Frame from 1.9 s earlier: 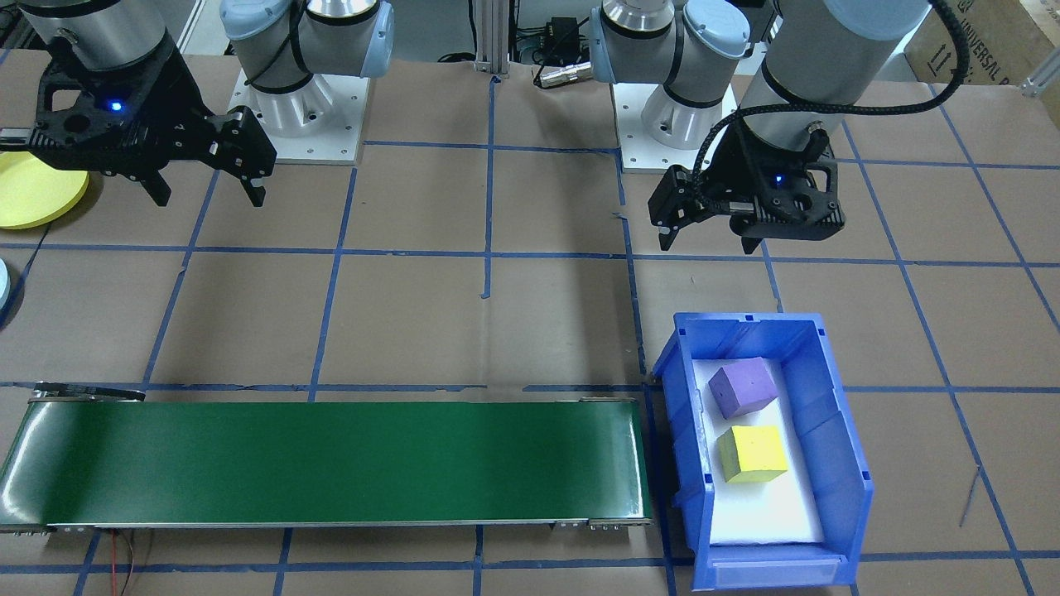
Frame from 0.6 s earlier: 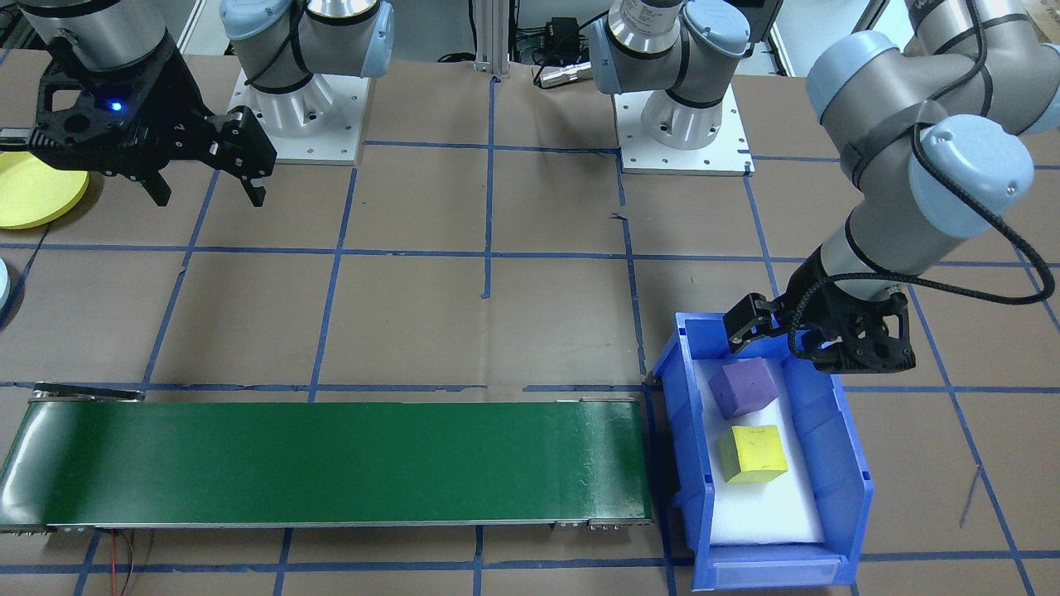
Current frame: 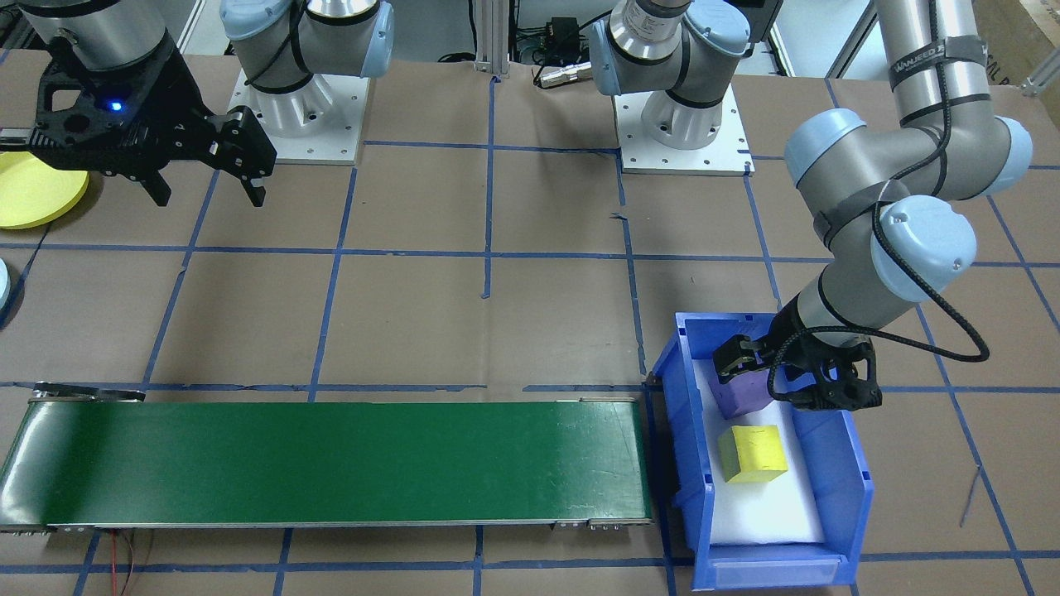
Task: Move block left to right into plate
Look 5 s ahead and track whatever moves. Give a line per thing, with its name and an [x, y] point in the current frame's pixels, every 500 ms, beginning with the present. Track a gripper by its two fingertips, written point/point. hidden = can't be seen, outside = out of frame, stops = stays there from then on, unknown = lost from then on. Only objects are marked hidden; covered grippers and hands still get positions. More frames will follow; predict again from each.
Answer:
purple block: [744, 386] [744, 386] [744, 386] [744, 386] [744, 386] [744, 386] [744, 386] [741, 383] [711, 356] [681, 335] [642, 378]
right gripper: [722, 377]/[792, 399] [713, 387]/[779, 411] [707, 394]/[771, 420] [710, 395]/[775, 418] [714, 396]/[778, 416] [713, 393]/[776, 414] [712, 390]/[774, 412] [708, 384]/[769, 405] [680, 354]/[745, 352] [652, 329]/[720, 308] [630, 365]/[699, 349]

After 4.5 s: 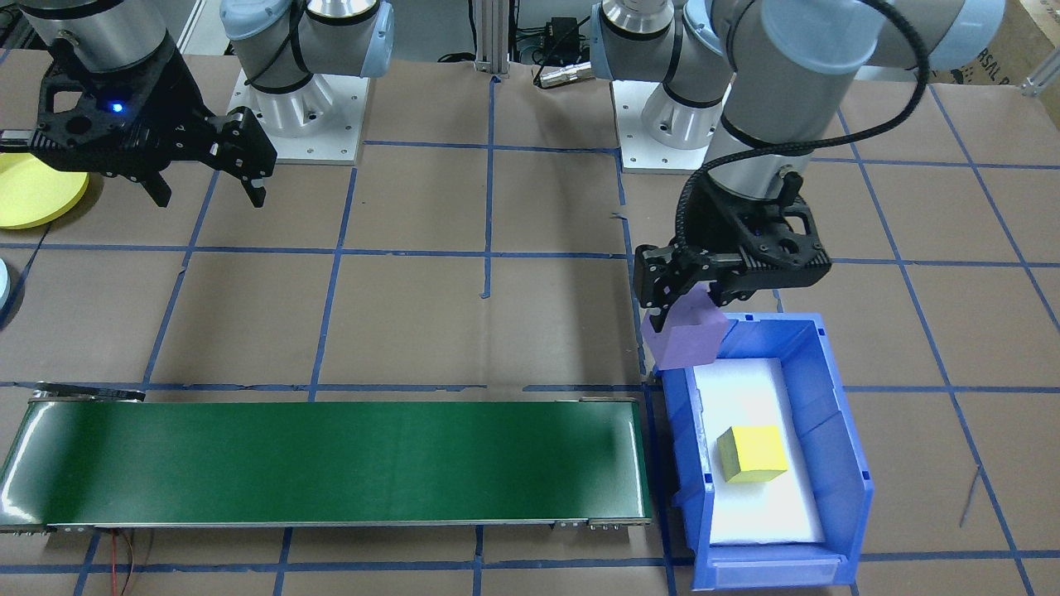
purple block: [684, 331] [646, 374] [608, 416] [571, 454] [544, 454] [517, 454] [489, 454] [462, 454] [434, 454] [406, 454] [379, 454]
yellow block: [754, 454] [754, 454] [754, 454] [754, 454] [754, 454] [754, 454] [754, 454] [762, 442] [774, 425] [786, 407] [730, 417]
left gripper: [162, 204]/[258, 204] [162, 205]/[258, 205] [162, 206]/[258, 206] [161, 207]/[257, 207] [151, 207]/[247, 207] [142, 207]/[238, 207] [141, 207]/[237, 207] [136, 208]/[232, 209] [128, 210]/[224, 212] [121, 212]/[217, 215] [88, 292]/[203, 288]
right gripper: [654, 326]/[722, 305] [632, 362]/[701, 346] [609, 398]/[679, 386] [599, 431]/[671, 425] [677, 448]/[752, 452] [744, 464]/[821, 477] [732, 467]/[797, 489] [733, 454]/[799, 469] [738, 433]/[813, 433] [744, 411]/[827, 398] [691, 419]/[767, 411]

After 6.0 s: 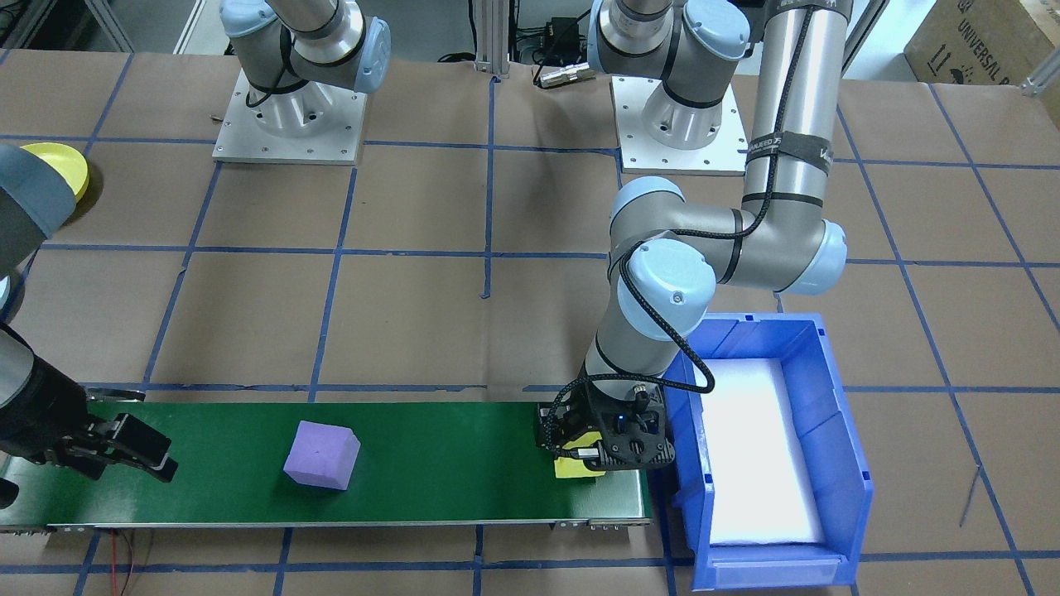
purple block: [321, 455] [294, 455] [264, 455] [233, 455] [206, 457] [176, 457] [143, 457] [104, 455] hidden hidden hidden
yellow block: [578, 452] [558, 456] [530, 457] [502, 457] [473, 457] [445, 457] [417, 457] [390, 457] [363, 458] [337, 458] [310, 459]
left gripper: [8, 497]/[171, 473] [36, 494]/[194, 472] [50, 490]/[204, 469] [67, 487]/[214, 462] [76, 487]/[218, 462] [71, 485]/[198, 455] [55, 482]/[172, 449] [17, 475]/[137, 442] outside outside outside
right gripper: [550, 450]/[606, 462] [548, 442]/[615, 440] [618, 346]/[703, 339] [661, 281]/[746, 272] [666, 262]/[750, 254] [680, 254]/[763, 242] [690, 248]/[773, 233] stops

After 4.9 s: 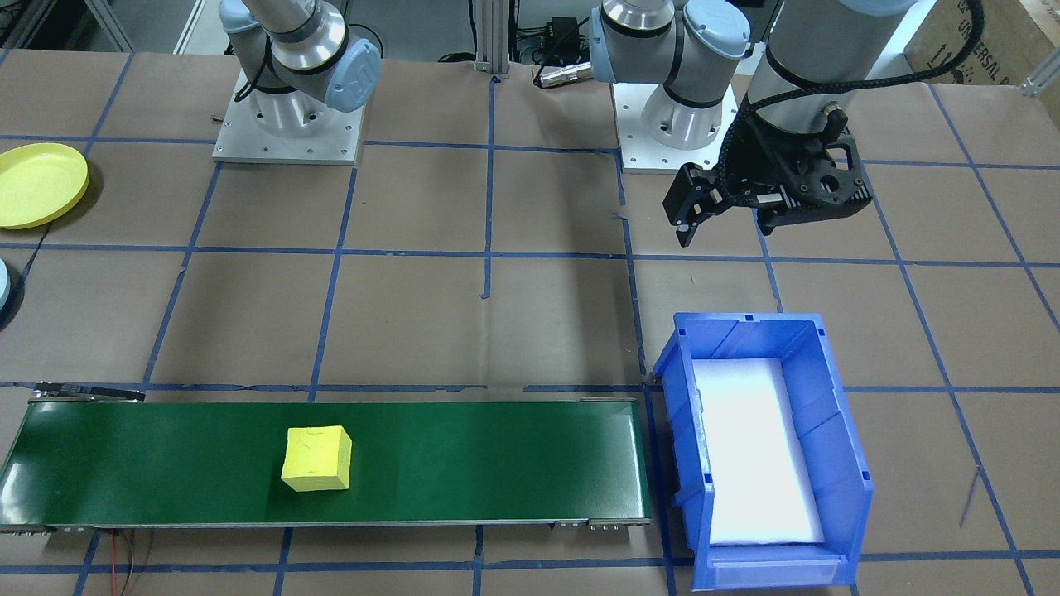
yellow block: [316, 459] [289, 459] [262, 459] [235, 459] [208, 459] [181, 459] [154, 460] [125, 453] [82, 383] [40, 314] [7, 239]
left gripper: outside outside outside outside outside [14, 409]/[47, 409] [50, 438]/[106, 432] [80, 457]/[154, 447] [51, 387]/[104, 377] [22, 318]/[55, 308] [0, 243]/[17, 234]

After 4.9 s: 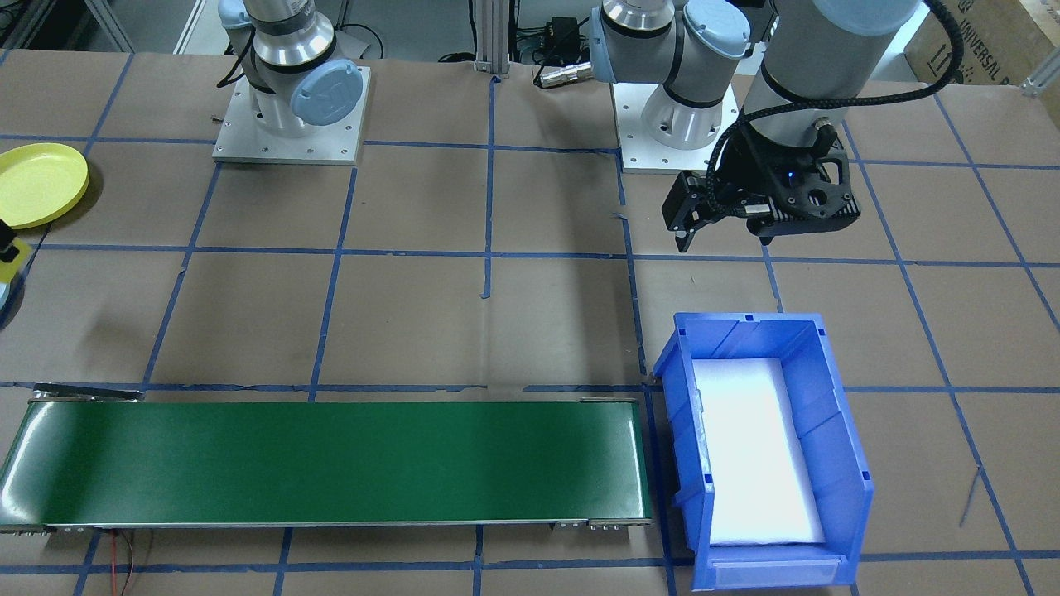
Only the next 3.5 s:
yellow block: [7, 260] [10, 182] [23, 182] stops
left gripper: [0, 265]/[17, 255] [0, 181]/[19, 176] [0, 176]/[26, 167] [56, 200]/[104, 199] [112, 225]/[182, 231] [164, 245]/[254, 258] [181, 234]/[272, 246] [190, 227]/[283, 238]

